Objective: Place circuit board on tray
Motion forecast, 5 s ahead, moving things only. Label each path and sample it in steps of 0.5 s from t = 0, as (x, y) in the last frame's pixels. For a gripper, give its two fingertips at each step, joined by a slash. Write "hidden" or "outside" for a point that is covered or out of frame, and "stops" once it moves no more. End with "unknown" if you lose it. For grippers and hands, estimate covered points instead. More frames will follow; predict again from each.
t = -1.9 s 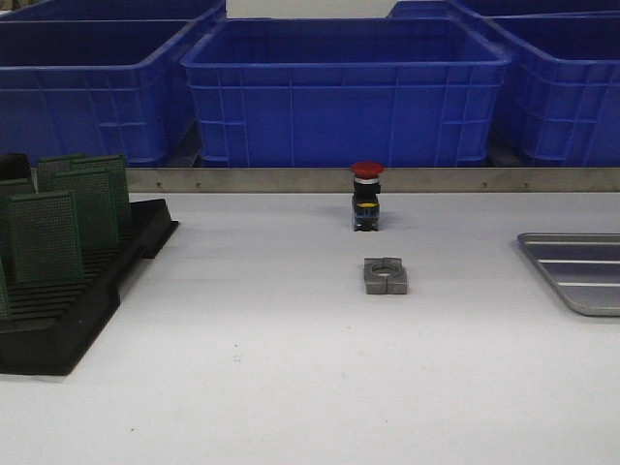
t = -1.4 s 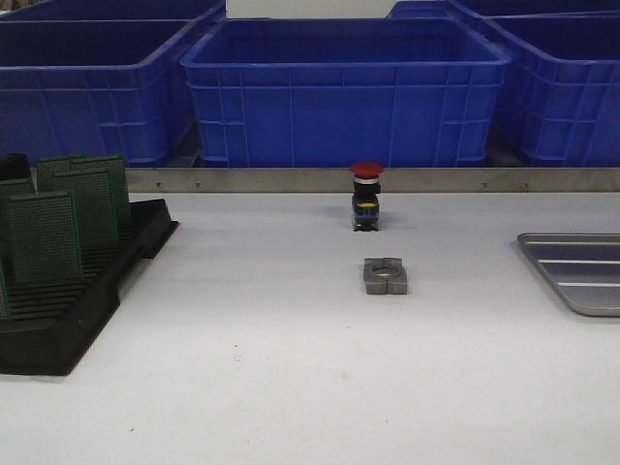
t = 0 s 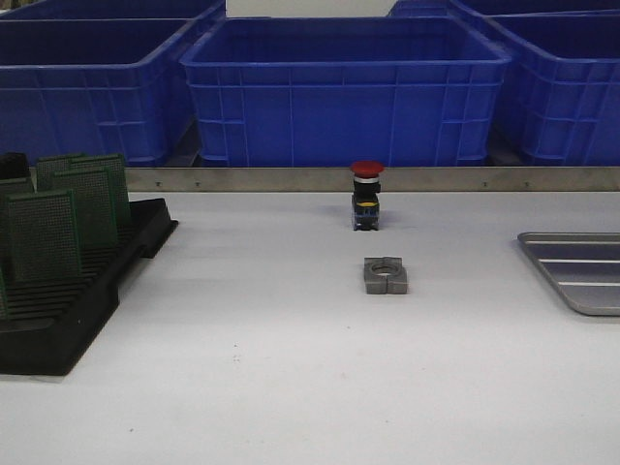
green perforated circuit board: (3, 289) (1, 302) (1, 302) (4, 272) (61, 168) (194, 85) (281, 110) stops
robot's left gripper: outside outside outside outside (40, 124)/(40, 124) (159, 18)/(159, 17) (255, 54)/(255, 53) stops
robot's right gripper: outside outside outside outside outside outside outside outside outside outside outside/(559, 16)

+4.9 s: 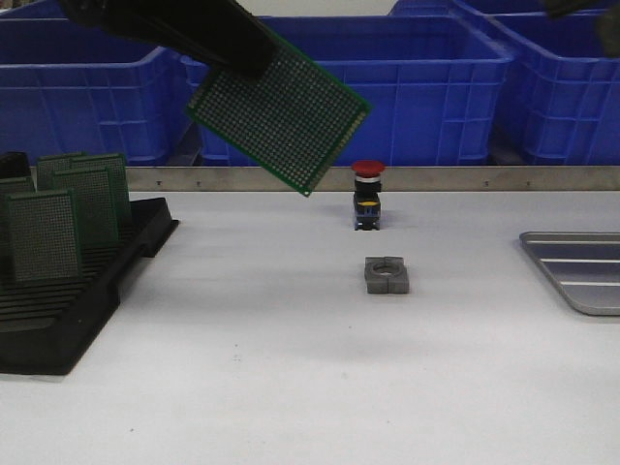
green perforated circuit board: (278, 109) (278, 109) (278, 109) (279, 111) (295, 118) (412, 133) (560, 161) (578, 213) (597, 265) (601, 275) (601, 275)
robot's left gripper: (256, 54)/(256, 54) (256, 54)/(256, 54) (256, 54)/(256, 54) (257, 55)/(256, 54) (259, 49)/(256, 36) outside outside outside (79, 74)/(63, 101) (68, 157)/(49, 189) (76, 201)/(59, 231)
robot's right gripper: outside (406, 44)/(431, 37) (343, 107)/(361, 108) (338, 126)/(339, 126) (337, 125)/(338, 125) (441, 129)/(442, 129) outside (618, 224)/outside outside outside outside

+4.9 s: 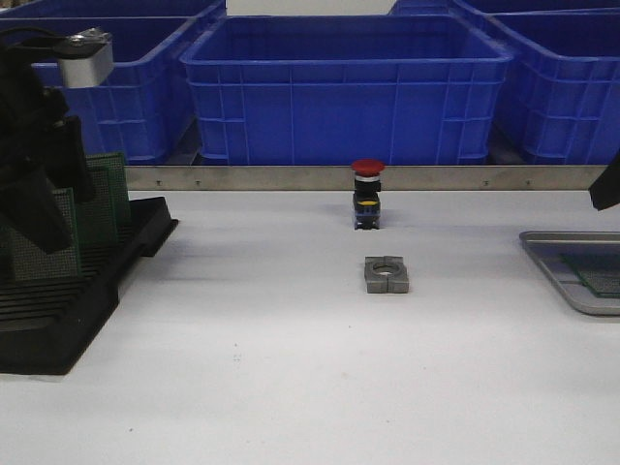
green perforated circuit board: (45, 237) (33, 232) (40, 192) (198, 144) (298, 132) (314, 131) (316, 131) (359, 133) (514, 170) (596, 231) (603, 283)
robot's left gripper: (78, 197)/(61, 230) (50, 228)/(48, 230) (66, 169)/(65, 169) (214, 105)/(213, 105) (330, 82)/(330, 82) (331, 81)/(331, 81) (331, 81)/(331, 81) (305, 19)/(306, 17) (274, 10)/(276, 8) (274, 10)/(276, 8) (267, 21)/(271, 15)
robot's right gripper: outside outside (608, 161)/outside (489, 114)/(512, 94) (383, 129)/(405, 106) (355, 113)/(366, 110) (355, 110)/(355, 110) (381, 122)/(382, 122) (547, 160)/(548, 160) outside outside

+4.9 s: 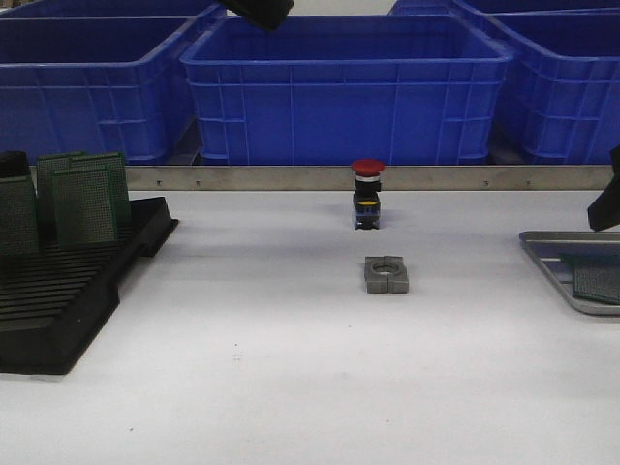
robot's left gripper: (272, 13)/(276, 9) (225, 62)/(225, 62) outside outside outside outside outside outside outside outside outside
robot's right gripper: (618, 216)/outside outside (583, 62)/(583, 62) outside outside outside outside outside outside outside outside

